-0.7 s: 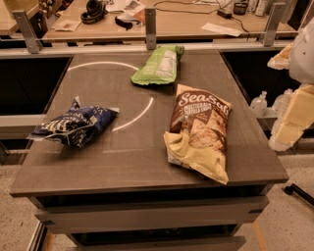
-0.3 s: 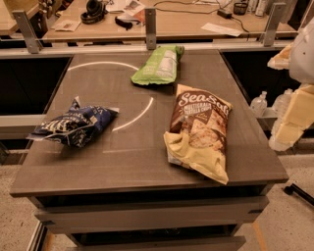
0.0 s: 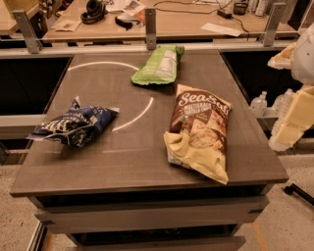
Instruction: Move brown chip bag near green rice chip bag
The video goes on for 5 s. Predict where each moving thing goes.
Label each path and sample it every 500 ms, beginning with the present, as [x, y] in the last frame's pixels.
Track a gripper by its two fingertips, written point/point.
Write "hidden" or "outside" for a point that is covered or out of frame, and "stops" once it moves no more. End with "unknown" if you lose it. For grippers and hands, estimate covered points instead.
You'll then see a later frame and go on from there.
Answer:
robot gripper: [269, 64]/[276, 147] [268, 71]/[267, 152] [264, 81]/[257, 157] [258, 91]/[247, 161] [252, 102]/[236, 166] [240, 106]/[223, 166] [227, 111]/[209, 166] [214, 115]/[197, 167] [207, 120]/[192, 165] [203, 125]/[190, 160] [201, 127]/[190, 155]

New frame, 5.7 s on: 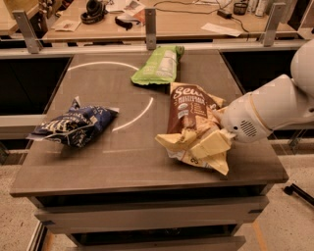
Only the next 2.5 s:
brown chip bag: [194, 127] [194, 127] [194, 127] [201, 99] [207, 65] [204, 59]
robot gripper: [200, 128]/[191, 151] [200, 128]/[191, 151] [200, 128]/[191, 151] [206, 97]/[199, 116] [213, 63]/[206, 81] [210, 57]/[202, 73]

